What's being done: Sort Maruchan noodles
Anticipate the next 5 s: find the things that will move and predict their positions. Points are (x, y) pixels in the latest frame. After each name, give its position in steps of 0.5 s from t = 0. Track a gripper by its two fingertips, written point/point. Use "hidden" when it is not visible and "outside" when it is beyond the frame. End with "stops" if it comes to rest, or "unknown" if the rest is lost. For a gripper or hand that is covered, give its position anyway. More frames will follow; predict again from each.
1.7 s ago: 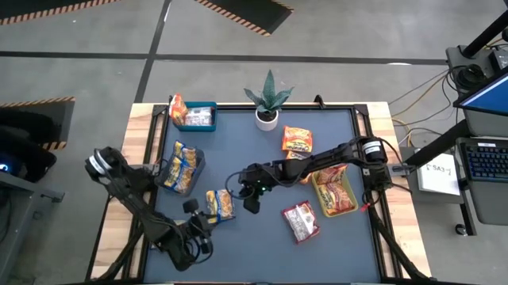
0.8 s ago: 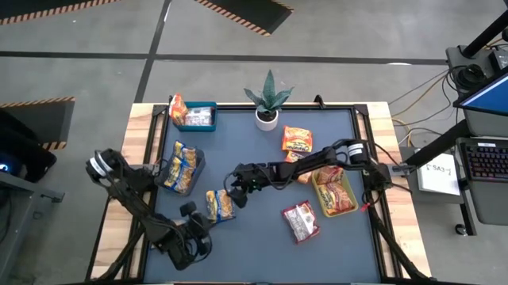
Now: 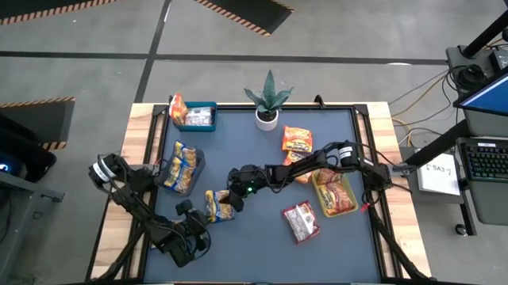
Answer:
blue and yellow noodle packet: (219, 206) (220, 206) (220, 206) (218, 199) (207, 179) (191, 162) (183, 161) (182, 165) (179, 170) (179, 173) (178, 177)
robot's left gripper: (210, 217)/(210, 219) (210, 217)/(211, 219) (210, 217)/(211, 219) (206, 204)/(207, 206) (192, 175)/(193, 177) (187, 166)/(188, 168) stops
robot's right gripper: (219, 202)/(221, 195) (218, 208)/(218, 200) (218, 207)/(218, 202) (217, 198)/(216, 194) (207, 176)/(208, 171) (186, 160)/(188, 155) (182, 164)/(185, 159) (180, 171)/(184, 161) (179, 173)/(180, 168) (178, 176)/(179, 174) (178, 181)/(179, 179)

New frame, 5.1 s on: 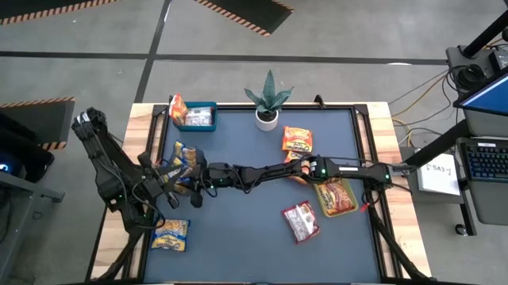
robot's left gripper: (186, 165)/(187, 167) (186, 165)/(187, 167) (186, 165)/(187, 167) (187, 166)/(188, 168) (193, 169)/(194, 171) (203, 166)/(204, 168) (197, 176)/(198, 178) (189, 164)/(189, 167) (187, 163)/(187, 170) (188, 165)/(188, 170) (188, 169)/(188, 169)
robot's right gripper: (177, 181)/(177, 180) (177, 181)/(178, 180) (179, 193)/(180, 185) (195, 191)/(195, 182) (220, 205)/(219, 198) (245, 188)/(243, 180) (263, 166)/(263, 158) (262, 168)/(262, 160) stops

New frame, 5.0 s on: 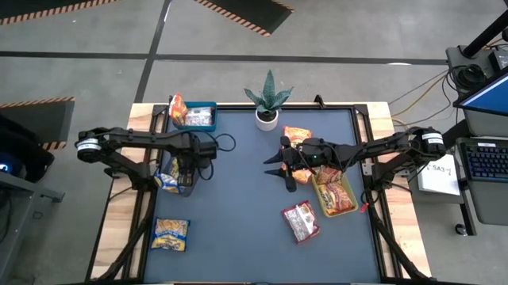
robot's left gripper: (188, 169)/(188, 169) (181, 171)/(181, 171) (188, 169)/(187, 171) (187, 165)/(185, 173) (185, 170)/(185, 172) (184, 164)/(184, 164) (182, 169)/(182, 169) (178, 177)/(178, 180) (179, 183)/(179, 187) (177, 184)/(177, 192) (180, 189)/(181, 199)

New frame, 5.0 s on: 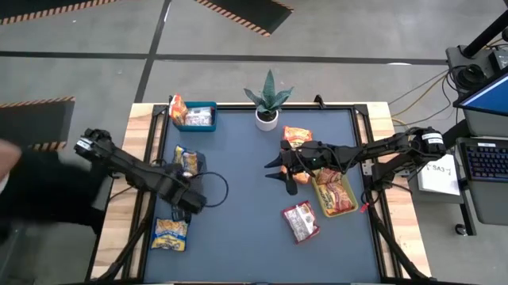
orange noodle packet: (298, 167) (298, 167) (296, 166) (295, 165) (290, 168) (280, 177) (270, 186) (266, 190) stops
robot's left gripper: (180, 189)/(181, 199) (204, 210)/(205, 220) (210, 208)/(211, 217) (211, 208)/(212, 217) (211, 204)/(214, 212) (213, 198)/(216, 206) (219, 196)/(222, 204) (248, 201)/(248, 204) (263, 200)/(263, 200) (259, 201)/(259, 201) (257, 201)/(257, 201)
robot's right gripper: (265, 175)/(264, 168) (265, 179)/(265, 172) (284, 182)/(287, 177) (293, 181)/(295, 175) (293, 176)/(293, 175) (252, 193)/(252, 193) (260, 205)/(260, 205) (277, 188)/(277, 188) (284, 175)/(285, 175) (274, 181)/(278, 173) (266, 187)/(272, 178)

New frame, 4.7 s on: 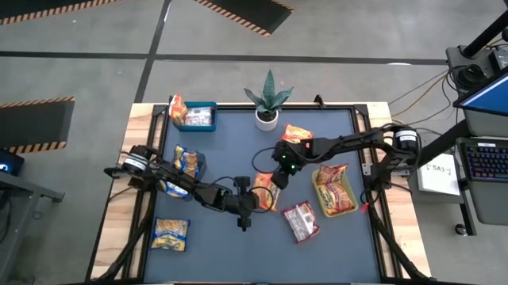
orange noodle packet: (266, 191) (265, 191) (265, 191) (264, 191) (262, 188) (261, 188) (260, 188) (248, 171) (218, 131) (191, 103) (186, 102)
robot's left gripper: (256, 201)/(256, 201) (257, 201)/(257, 201) (257, 200)/(257, 200) (250, 193)/(250, 193) (243, 181)/(245, 193) (255, 181)/(258, 194) (256, 186)/(258, 191) (255, 181)/(256, 186) (216, 137)/(220, 140) (190, 109)/(194, 109) (183, 108)/(187, 107)
robot's right gripper: (272, 181)/(278, 172) (264, 187)/(268, 180) (266, 187)/(266, 184) (266, 190)/(266, 185) (264, 189)/(264, 184) (264, 189)/(263, 184) (263, 190)/(263, 184) (265, 181)/(265, 172) (281, 157)/(284, 146) (277, 162)/(279, 151) (275, 163)/(277, 153)

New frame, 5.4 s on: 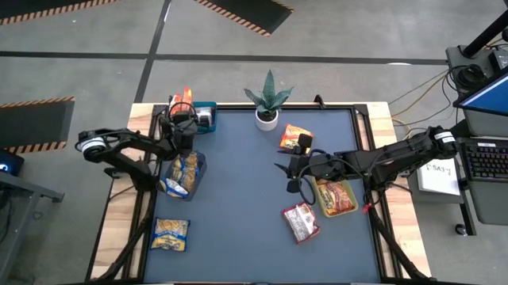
red and white noodle packet: (301, 222) (301, 222) (301, 222) (301, 222) (301, 222) (301, 222) (301, 222) (298, 222) (290, 218) (272, 210) (270, 207)
robot's left gripper: (184, 109)/(190, 108) (180, 107)/(187, 106) (166, 101)/(174, 99) (195, 113)/(203, 117) (213, 163)/(216, 172) (213, 167)/(215, 176) (212, 166)/(215, 176) (212, 166)/(215, 175) (212, 165)/(215, 174) (219, 174)/(221, 183) (233, 191)/(235, 200)
robot's right gripper: (275, 163)/(277, 153) (275, 163)/(278, 153) (276, 164)/(279, 154) (273, 171)/(277, 162) (281, 173)/(286, 166) (295, 213)/(294, 205) (306, 223)/(304, 215) (303, 226)/(302, 218) (294, 221)/(294, 221) (261, 203)/(261, 203) (268, 201)/(268, 201)

